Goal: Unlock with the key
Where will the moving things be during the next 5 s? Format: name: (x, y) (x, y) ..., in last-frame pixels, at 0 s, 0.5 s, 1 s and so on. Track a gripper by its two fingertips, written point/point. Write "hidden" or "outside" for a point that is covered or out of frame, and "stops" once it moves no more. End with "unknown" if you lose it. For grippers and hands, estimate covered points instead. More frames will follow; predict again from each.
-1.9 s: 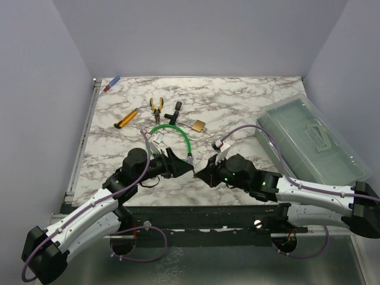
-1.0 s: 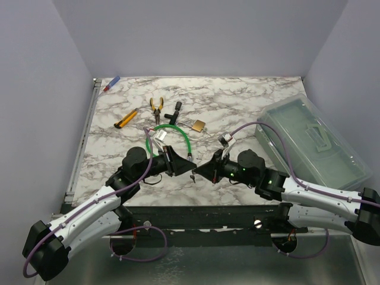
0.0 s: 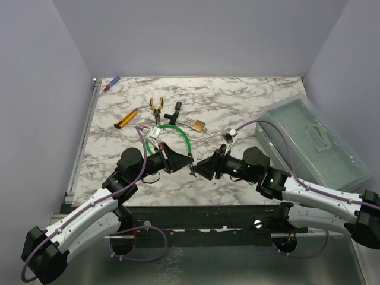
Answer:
small keys on ring: (192, 169) (192, 168) (191, 166) (191, 166) (195, 166) (210, 166) (223, 168) (227, 169) stops
robot's left gripper: (193, 158)/(193, 158) (193, 158)/(193, 158) (192, 157)/(192, 157) (191, 156)/(191, 156) (184, 154)/(193, 155) (181, 152)/(195, 150) (187, 148)/(198, 147) (186, 153)/(194, 153) (187, 156)/(194, 156) (189, 157)/(193, 157) (195, 153)/(198, 152)
robot's right gripper: (192, 168)/(197, 164) (190, 168)/(193, 165) (190, 167)/(191, 165) (191, 166)/(191, 166) (196, 166)/(196, 166) (212, 165)/(212, 165) (224, 168)/(224, 168) (228, 169)/(228, 169) stops

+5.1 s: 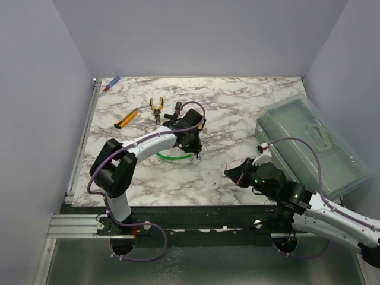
small keys on ring: (226, 170) (212, 172) (202, 170) (197, 166) (197, 162) (197, 160) stops
robot's left gripper: (196, 151)/(199, 150) (196, 147)/(199, 146) (195, 146)/(199, 145) (194, 144)/(197, 143) stops
robot's right gripper: (226, 171)/(226, 171) (210, 173)/(210, 173) (200, 170)/(200, 170) (198, 167)/(198, 167) (197, 163)/(197, 163) (198, 161)/(198, 161) stops

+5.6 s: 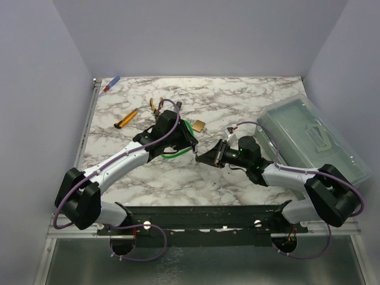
robot's right gripper: (198, 158)/(198, 158) (197, 157)/(197, 157) (196, 156)/(196, 156) (197, 154)/(197, 155) (197, 153)/(197, 153) (197, 151)/(197, 151) (198, 151)/(199, 151) (199, 147)/(203, 149) (199, 150)/(202, 151) (198, 153)/(200, 154) (199, 154)/(199, 155)

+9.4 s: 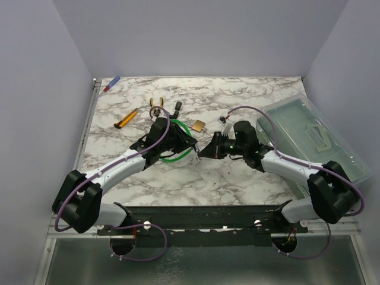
green cable lock: (173, 140) (175, 140) (176, 135) (171, 132) (163, 125) (159, 119) (161, 123) (164, 133) (168, 139) (170, 142) (170, 141)
small keys on ring: (198, 157) (197, 156) (193, 153) (188, 150) (186, 145) (186, 140) (187, 144) (188, 152) (190, 155) stops
robot's left gripper: (193, 143)/(196, 141) (192, 143)/(195, 141) (189, 137)/(191, 135) (182, 135)/(184, 133) (174, 127)/(174, 126) (172, 123)/(173, 122) (175, 127)/(176, 126) (176, 135)/(177, 134) (181, 140)/(183, 138) (184, 142)/(186, 140) (185, 142)/(187, 140)
robot's right gripper: (199, 155)/(200, 154) (198, 155)/(198, 155) (193, 150)/(193, 150) (190, 147)/(190, 147) (185, 136)/(185, 137) (184, 133)/(184, 133) (186, 135)/(184, 138) (188, 132)/(192, 133) (189, 149)/(198, 146) (186, 154)/(195, 150) (185, 151)/(192, 147)

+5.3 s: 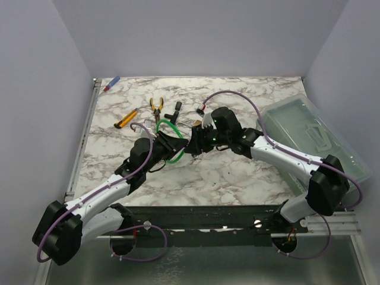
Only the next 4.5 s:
green cable lock: (170, 141) (170, 141) (170, 141) (176, 142) (178, 143) (181, 144) (183, 142) (186, 141) stops
small keys on ring: (193, 154) (193, 154) (194, 155) (199, 163) (200, 166) (201, 167) (201, 166) (200, 169) (203, 172) (203, 170)
robot's left gripper: (185, 142)/(187, 140) (185, 142)/(187, 140) (185, 144)/(190, 138) (173, 145)/(185, 135) (172, 163)/(181, 148) (183, 166)/(188, 152) (190, 164)/(192, 154) (191, 162)/(193, 157) (191, 161)/(192, 157) (184, 162)/(185, 159)
robot's right gripper: (185, 151)/(191, 148) (186, 152)/(189, 150) (187, 152)/(190, 150) (193, 156)/(196, 155) (196, 159)/(199, 159) (196, 160)/(199, 160) (196, 159)/(198, 160) (196, 163)/(198, 163) (199, 164)/(202, 164) (201, 162)/(203, 162)

